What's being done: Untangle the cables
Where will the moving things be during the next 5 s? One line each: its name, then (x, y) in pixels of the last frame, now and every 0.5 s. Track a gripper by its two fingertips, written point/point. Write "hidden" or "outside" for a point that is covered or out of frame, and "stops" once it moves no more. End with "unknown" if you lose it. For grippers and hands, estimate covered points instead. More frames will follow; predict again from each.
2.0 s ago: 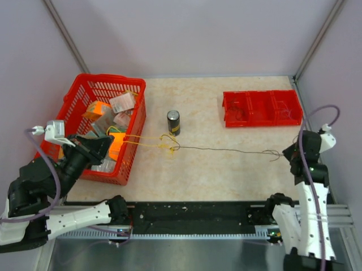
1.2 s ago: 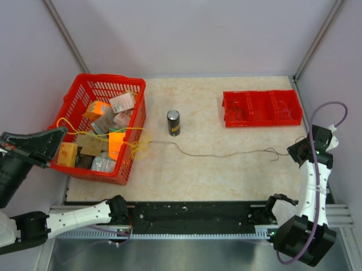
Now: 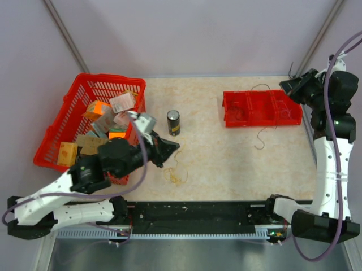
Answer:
thin brown cable: (271, 107) (269, 71) (268, 54) (274, 52) (268, 69) (266, 69) (262, 54) (252, 67) (242, 82) (236, 94) (234, 102)
thin yellow cable: (175, 173) (189, 179) stops
thin yellow cable: (175, 173) (189, 181) stops
robot's left gripper: (179, 144)/(179, 144) (191, 167)/(191, 167) (193, 166)/(193, 166) stops
robot's right gripper: (281, 83)/(281, 83) (281, 47)/(281, 47) (280, 20)/(280, 20) (296, 16)/(296, 16) (292, 42)/(292, 42) (282, 33)/(282, 33) (278, 21)/(278, 21) (264, 25)/(264, 25) (254, 48)/(254, 48) (242, 82)/(242, 82) (235, 107)/(235, 107)

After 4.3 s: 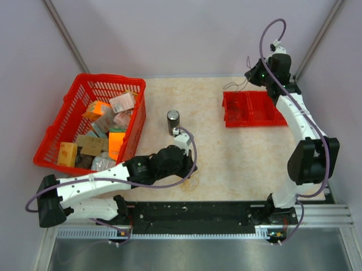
thin brown cable: (236, 91) (235, 99) (233, 107) (235, 110) stops
thin yellow cable: (189, 180) (189, 180) (189, 180) (186, 178) (189, 179) (198, 178) (205, 165) (208, 154) (209, 154) (208, 152) (206, 152)
thin yellow cable: (189, 181) (189, 181) (189, 181) (186, 179) (189, 180) (198, 180) (205, 169) (208, 160) (209, 159) (202, 156) (194, 157)
robot's left gripper: (196, 167)/(196, 167) (195, 167)/(195, 167) (196, 169)/(196, 169) (194, 166)/(194, 166) (192, 161)/(192, 161) (190, 158)/(190, 158) (176, 156)/(185, 159) (192, 175)/(204, 175) (202, 171)/(207, 171) (199, 168)/(206, 167) (194, 166)/(194, 166)
robot's right gripper: (245, 75)/(245, 75) (234, 105)/(234, 105) (232, 102)/(241, 102) (218, 126)/(231, 125) (193, 169)/(202, 160) (188, 162)/(188, 162) (200, 152)/(200, 152) (202, 144)/(202, 144) (203, 144)/(203, 144) (204, 144)/(204, 144) (220, 139)/(220, 139)

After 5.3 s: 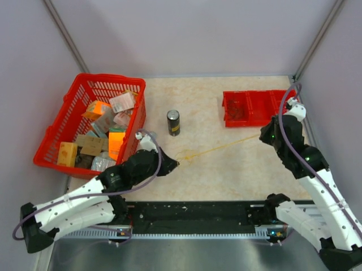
thin yellow cable: (205, 152) (157, 175) (145, 186) (147, 188) (147, 188) (171, 182) (204, 176) (208, 178) (218, 173) (263, 148) (312, 140)
thin yellow cable: (189, 157) (155, 177) (142, 189) (144, 191) (143, 191) (168, 185) (202, 181) (206, 183) (209, 175) (195, 145) (132, 149)
robot's left gripper: (177, 163)/(177, 163) (156, 172)/(160, 172) (163, 174)/(176, 176) (148, 169)/(162, 167) (144, 166)/(157, 167) (160, 168)/(172, 170) (186, 177)/(194, 179) (190, 175)/(197, 177) (192, 169)/(192, 169) (138, 144)/(138, 144) (124, 140)/(124, 140)
robot's right gripper: (264, 128)/(264, 128) (288, 126)/(288, 126) (225, 150)/(229, 149) (173, 177)/(182, 177) (146, 171)/(153, 173) (187, 167)/(187, 167) (211, 165)/(211, 165) (212, 168)/(212, 168) (217, 168)/(217, 168) (281, 138)/(281, 138) (320, 134)/(320, 134)

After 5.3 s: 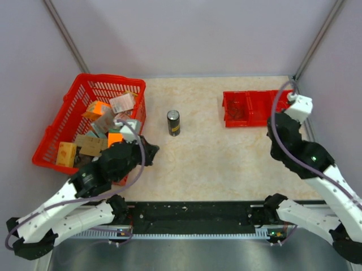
thin yellow cable: (273, 138) (265, 120) (257, 101) (259, 105) (261, 108) stops
thin yellow cable: (143, 169) (164, 180) (186, 191) (187, 191) (191, 192) (196, 194) (197, 194) (192, 192) (218, 145) (250, 102) (264, 98)
robot's left gripper: (157, 147)/(157, 147) (180, 176)/(180, 176) (182, 178)/(182, 178) (182, 177)/(182, 177) (185, 176)/(185, 176) (177, 170)/(188, 171) (160, 163)/(171, 164) (160, 164)/(171, 164) (160, 164)/(172, 165) (170, 169)/(181, 170) (173, 167)/(184, 170)
robot's right gripper: (282, 121)/(282, 121) (278, 82)/(278, 82) (269, 81)/(269, 81) (263, 91)/(264, 92) (246, 112)/(261, 115) (210, 170)/(223, 165) (193, 181)/(206, 172) (203, 180)/(203, 180) (230, 127)/(230, 127) (277, 78)/(277, 78) (290, 75)/(290, 75)

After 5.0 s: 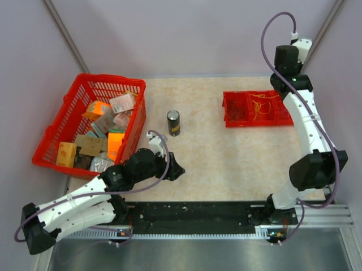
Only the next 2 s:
thin yellow cable: (264, 98) (262, 108) stops
robot's left gripper: (173, 167)/(184, 170) (173, 167)/(184, 170) (173, 167)/(184, 170) (178, 171)/(189, 173) (181, 173)/(192, 174)
robot's right gripper: (290, 75)/(290, 75) (276, 90)/(276, 90) (256, 101)/(263, 101) (237, 97)/(252, 98) (224, 158)/(242, 153)

